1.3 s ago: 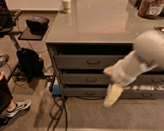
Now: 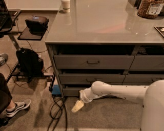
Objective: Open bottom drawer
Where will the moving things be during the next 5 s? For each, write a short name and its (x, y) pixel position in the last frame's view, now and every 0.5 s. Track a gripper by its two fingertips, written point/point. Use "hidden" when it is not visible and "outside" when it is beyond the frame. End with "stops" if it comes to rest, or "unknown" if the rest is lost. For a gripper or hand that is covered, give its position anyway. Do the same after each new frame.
robot gripper with yellow fingers: (80, 92)/(73, 111) (80, 91)/(72, 111) (83, 90)/(74, 109) (86, 86)/(80, 105) (88, 83)/(84, 102) (90, 83)/(88, 102) (96, 85)/(93, 104) (98, 86)/(94, 105) (101, 87)/(98, 106) (104, 88)/(101, 107) (106, 87)/(103, 104)

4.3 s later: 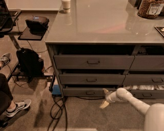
robot gripper with yellow fingers: (103, 89)/(100, 107) (105, 87)/(102, 105) (107, 86)/(104, 103) (106, 86)/(103, 103) (106, 86)/(103, 103) (106, 87)/(102, 102) (105, 87)/(102, 98) (105, 87)/(102, 95) (104, 89)/(102, 95) (105, 91)/(104, 96) (108, 95)/(108, 99)

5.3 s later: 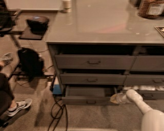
robot gripper with yellow fingers: (111, 98)/(110, 100) (110, 98)/(110, 99) (110, 97)/(109, 99) (110, 92)/(109, 102) (110, 87)/(108, 104) (108, 89)/(107, 100) (108, 92)/(108, 93) (107, 90)/(107, 92) (107, 90)/(107, 91) (106, 90)/(106, 92) (106, 91)/(105, 93)

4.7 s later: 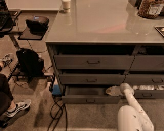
gray drawer with metal handle: (90, 95) (91, 95) (91, 96) (91, 96) (91, 96) (91, 99) (91, 99) (91, 100) stops
robot gripper with yellow fingers: (106, 91)/(106, 92) (106, 91)/(105, 93) (106, 92)/(105, 93) (106, 91)/(105, 94) (107, 89)/(105, 96) (111, 86)/(106, 102) (111, 88)/(107, 104) (111, 90)/(107, 106) (111, 91)/(107, 107) stops

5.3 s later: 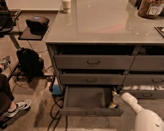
gray drawer with metal handle: (91, 101) (91, 102) (91, 104) (91, 106) (91, 107) (91, 109) stops
robot gripper with yellow fingers: (112, 91)/(108, 108) (113, 91)/(110, 108) (111, 94)/(109, 113) (110, 98)/(108, 119) (112, 101)/(110, 122) (114, 103)/(112, 124) (115, 105)/(113, 127) (116, 106)/(115, 128) (120, 102)/(117, 125) (123, 98)/(120, 122) (126, 96)/(124, 124)

